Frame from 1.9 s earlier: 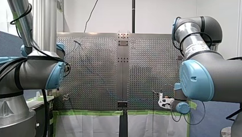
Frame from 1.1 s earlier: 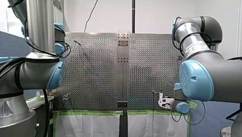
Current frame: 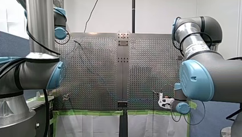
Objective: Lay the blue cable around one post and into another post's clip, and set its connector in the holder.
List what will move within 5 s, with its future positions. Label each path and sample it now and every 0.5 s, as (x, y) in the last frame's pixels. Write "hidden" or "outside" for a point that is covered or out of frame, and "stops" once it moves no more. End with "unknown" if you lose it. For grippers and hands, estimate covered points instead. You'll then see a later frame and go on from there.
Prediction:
robot's left gripper: (62, 34) (65, 32) (68, 26) (71, 19) (75, 22) (77, 26) (77, 29) (74, 32) (72, 36) (69, 37) (66, 35)

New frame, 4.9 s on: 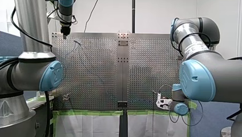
robot's left gripper: (66, 36) (67, 35) (66, 35) (66, 35) (67, 35) (67, 34) (71, 31) (79, 37) (88, 44) (94, 59) (98, 65)

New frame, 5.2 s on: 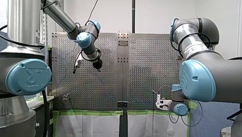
robot's left gripper: (100, 67) (105, 73) (111, 80) (121, 89) (123, 98) (126, 101) (131, 105) (132, 102) (136, 95) (141, 95) (142, 90)
robot's right gripper: (164, 102) (165, 102) (166, 103) (167, 103) (168, 102) (172, 98) (177, 100) (175, 100) stops

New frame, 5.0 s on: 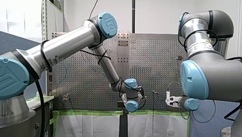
robot's left gripper: (142, 90) (144, 94) (140, 99) (137, 97) (138, 97) (137, 97) (138, 97) (139, 97) (143, 97) (150, 101) (150, 98)
robot's right gripper: (174, 100) (174, 100) (174, 100) (174, 100) (174, 100) (174, 100) (174, 100) (175, 100) (177, 100) (180, 99) (183, 99)

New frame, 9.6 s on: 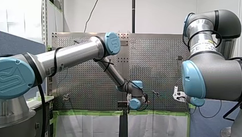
robot's left gripper: (146, 97) (147, 96) (148, 95) (148, 94) (148, 97) (147, 95) (147, 93) (146, 94) (145, 95) (145, 91) (146, 96)

